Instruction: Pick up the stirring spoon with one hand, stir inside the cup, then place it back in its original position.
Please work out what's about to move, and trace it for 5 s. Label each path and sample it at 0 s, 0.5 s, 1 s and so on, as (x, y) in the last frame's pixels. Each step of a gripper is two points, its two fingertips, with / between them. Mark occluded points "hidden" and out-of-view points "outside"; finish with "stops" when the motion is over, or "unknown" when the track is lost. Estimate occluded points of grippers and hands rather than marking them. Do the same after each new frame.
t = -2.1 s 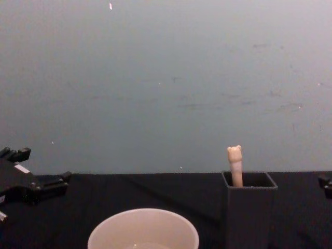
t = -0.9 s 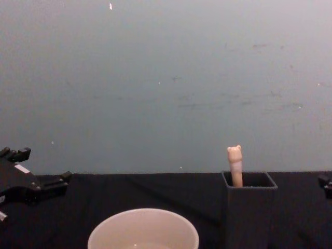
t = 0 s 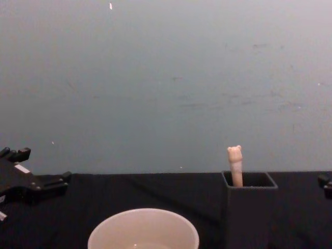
spoon with beige bear handle: (239, 201) (239, 201) (239, 201) (239, 201) (239, 201) (239, 201) (239, 201) (242, 201) (245, 189) (245, 156) (236, 111)
robot's right gripper: (324, 180)/outside (305, 156)/outside (262, 150)/(299, 132) (231, 164)/(269, 146) (217, 166)/(255, 150) (216, 165)/(254, 150) (220, 163)/(248, 152) (231, 159)/(241, 155) (232, 156)/(241, 152) (237, 110)/(247, 108) (238, 54)/(248, 52)

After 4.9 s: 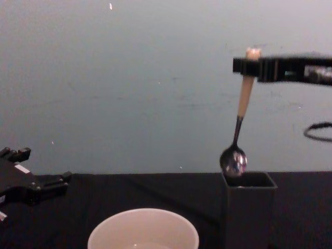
spoon with beige bear handle: (242, 113) (214, 103) (172, 137) (154, 178) (148, 198) (147, 206) (145, 213) (142, 220) (142, 219) (155, 206) (171, 212)
robot's right gripper: (238, 64)/(248, 62) (214, 52)/(224, 50) (172, 81)/(183, 79) (150, 132)/(161, 127) (140, 155)/(150, 149) (145, 156)/(155, 150) (163, 155)/(173, 149) (154, 168)/(164, 161) (131, 168)/(142, 161) (148, 160)/(158, 154) (166, 161)/(176, 155)

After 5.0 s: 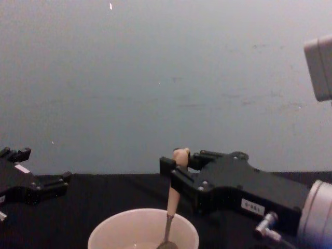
spoon with beige bear handle: (171, 212) (151, 226) (134, 210) (160, 199) (164, 217) (144, 223) (132, 211) (142, 196) (154, 174) (179, 106) (230, 80)
robot's right gripper: (166, 161)/(176, 155) (146, 175)/(157, 168) (128, 162)/(139, 156) (153, 153)/(164, 148) (166, 168)/(176, 162) (138, 174)/(149, 167) (121, 158)/(132, 152) (141, 151)/(152, 145) (147, 130)/(158, 124) (176, 55)/(187, 52) (229, 25)/(240, 22)

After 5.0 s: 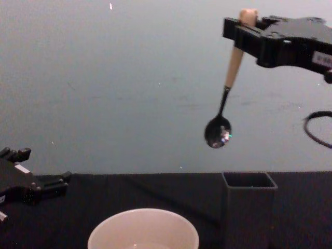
spoon with beige bear handle: (230, 80) (251, 108) (255, 139) (250, 171) (246, 194) (244, 203) (243, 204) (241, 203) (238, 202) stops
robot's right gripper: (229, 25)/(240, 22) (257, 54)/(267, 50) (251, 87)/(261, 82) (243, 127)/(253, 122) (239, 150)/(248, 145) (237, 159)/(246, 154) (237, 161)/(246, 156) (229, 164)/(251, 152) (222, 169)/(260, 148) (244, 106)/(285, 96) (273, 156)/(314, 142)

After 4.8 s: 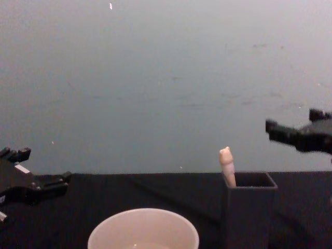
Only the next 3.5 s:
robot's right gripper: (270, 123)/(312, 112) (273, 191)/(313, 175) (275, 198)/(315, 181) stops

